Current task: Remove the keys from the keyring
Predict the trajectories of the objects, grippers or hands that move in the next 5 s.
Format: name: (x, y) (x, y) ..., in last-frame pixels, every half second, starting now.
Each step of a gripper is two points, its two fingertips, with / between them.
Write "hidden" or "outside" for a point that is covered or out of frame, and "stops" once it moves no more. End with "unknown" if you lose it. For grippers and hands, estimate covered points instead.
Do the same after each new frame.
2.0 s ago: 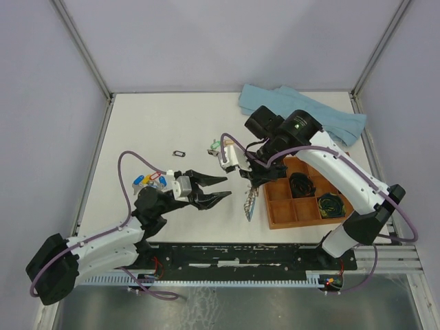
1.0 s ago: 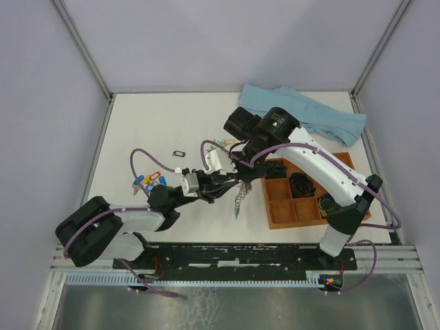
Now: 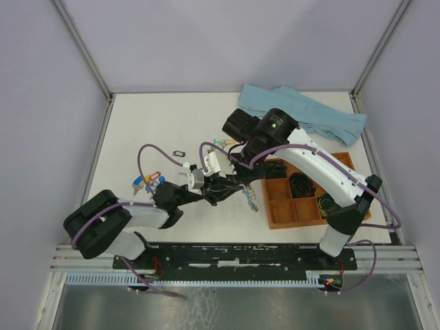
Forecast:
metal keyring with blue handle: (250, 196) (245, 199) (239, 200) (233, 198) stops
robot's left gripper: (243, 183)/(243, 186) (242, 184)/(242, 184) (235, 186)/(235, 186) (231, 185)/(231, 185) (231, 185)/(231, 185) (231, 184)/(231, 184) (231, 184)/(231, 184) (231, 181)/(231, 181) stops
robot's right gripper: (245, 184)/(245, 184) (244, 185)/(244, 185) (242, 179)/(240, 171) (244, 185)/(240, 177) (243, 185)/(239, 178) (240, 184)/(237, 179) (238, 182)/(238, 182) (238, 184)/(238, 184) (240, 187)/(237, 180) (237, 186)/(234, 180) (235, 182)/(235, 182)

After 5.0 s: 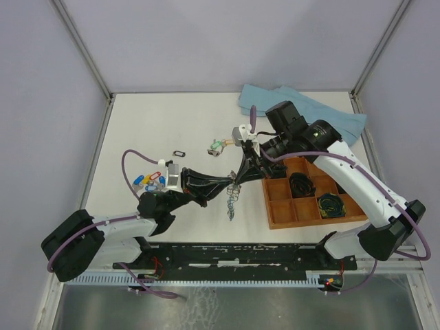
metal keyring with blue handle: (233, 195) (243, 193) (248, 192) (245, 192) (244, 194) (244, 195) (245, 195) (238, 188) (232, 175) (233, 161) (230, 153)
robot's left gripper: (232, 179)/(232, 179) (222, 173)/(225, 188) (232, 177)/(236, 188) (237, 177)/(239, 183) (240, 177)/(242, 183) (241, 177)/(243, 181) (243, 179)/(243, 179) (232, 174)/(232, 174) (221, 158)/(221, 158) (222, 141)/(222, 141) (225, 131)/(225, 131)
robot's right gripper: (235, 182)/(235, 182) (247, 180)/(247, 180) (254, 183)/(254, 183) (249, 179)/(249, 179) (247, 179)/(247, 179) (246, 180)/(246, 180) (246, 181)/(246, 181) (247, 169)/(245, 159) (239, 164)/(236, 153) (228, 139)/(226, 133) (230, 131)/(229, 126)

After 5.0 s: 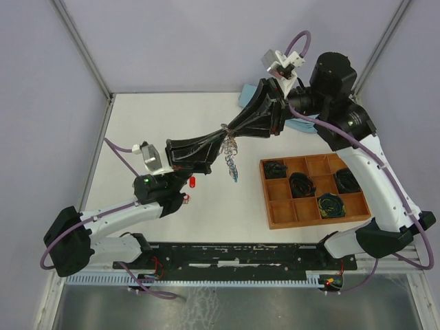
metal keyring with blue handle: (230, 153) (231, 153) (230, 154) (230, 155) (231, 155) (233, 158) (235, 161) (238, 166) (251, 184) (249, 184) (247, 185)
robot's left gripper: (225, 131)/(225, 131) (227, 130)/(227, 130) (226, 130)/(226, 130) (225, 130)/(225, 130) (225, 130)/(225, 130) (228, 130)/(228, 130) (227, 129)/(228, 132) (202, 140)/(209, 154) (225, 154)/(233, 169) (238, 168)/(240, 173) (241, 168)/(243, 172)
robot's right gripper: (230, 131)/(228, 126) (230, 130)/(229, 127) (233, 132)/(230, 123) (233, 130)/(231, 124) (230, 133)/(229, 130) (230, 133)/(230, 133) (231, 134)/(231, 134) (241, 145)/(241, 145) (255, 169)/(255, 169) (251, 169)/(251, 169) (249, 170)/(249, 170)

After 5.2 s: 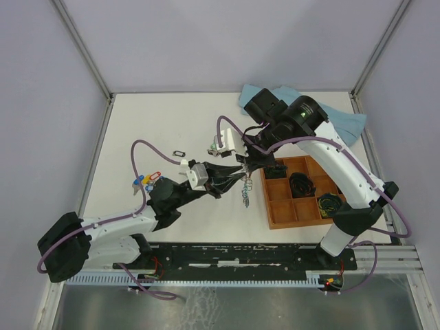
metal keyring with blue handle: (247, 186) (248, 186) (246, 187) (239, 188) (237, 190) (238, 193) stops
robot's left gripper: (243, 168)/(245, 172) (245, 167)/(246, 171) (245, 170)/(245, 170) (234, 173)/(234, 173) (238, 177)/(238, 177) stops
robot's right gripper: (248, 170)/(248, 170) (248, 171)/(248, 171) (249, 175)/(248, 168) (261, 188)/(257, 173) (251, 180)/(247, 166) (251, 178)/(247, 167) (246, 182)/(243, 176) (244, 181)/(243, 179) (242, 181)/(242, 180) (243, 179)/(243, 179) (245, 179)/(245, 179)

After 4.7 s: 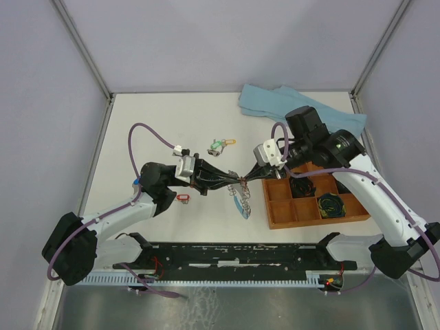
metal keyring with blue handle: (239, 195) (238, 195) (238, 192) (240, 191) (247, 190) (246, 190) (245, 190) (247, 190) stops
robot's left gripper: (240, 180)/(240, 180) (240, 179)/(240, 179) (237, 177)/(237, 177) (238, 174)/(238, 174) (239, 173)/(239, 176) (234, 171)/(236, 178) (244, 166)/(246, 174) (248, 171)/(248, 173) (248, 173)/(248, 173) stops
robot's right gripper: (245, 179)/(245, 179) (246, 178)/(246, 178) (243, 175)/(243, 175) (246, 171)/(246, 171) (250, 171)/(250, 171) (251, 170)/(251, 170) (250, 170)/(250, 170) (250, 171)/(250, 171) (250, 170)/(250, 170) (253, 171)/(253, 171) (253, 173)/(253, 173)

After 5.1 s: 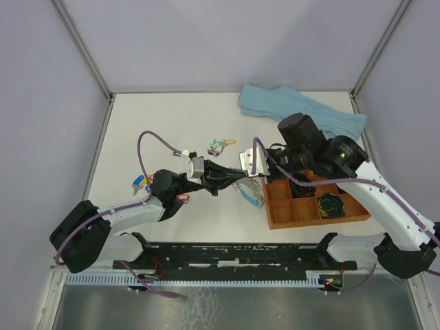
metal keyring with blue handle: (250, 190) (248, 191) (247, 192) (250, 193) (250, 195) (247, 197) (236, 189) (225, 188) (231, 193) (225, 197) (222, 197)
robot's left gripper: (246, 174)/(246, 174) (247, 176)/(247, 177) (247, 176)/(247, 178) (248, 176)/(249, 180) (250, 179)/(250, 179) (247, 183)/(247, 183) (233, 175)/(233, 175) (224, 176)/(224, 176) (230, 180)/(230, 180) stops
robot's right gripper: (253, 173)/(253, 173) (251, 174)/(251, 174) (250, 175)/(250, 175) (250, 174)/(250, 174) (251, 174)/(251, 174) (258, 182)/(256, 159) (258, 182)/(253, 159) (239, 180)/(234, 159) (233, 190)/(228, 171) (235, 190)/(232, 178) (238, 192)/(235, 181)

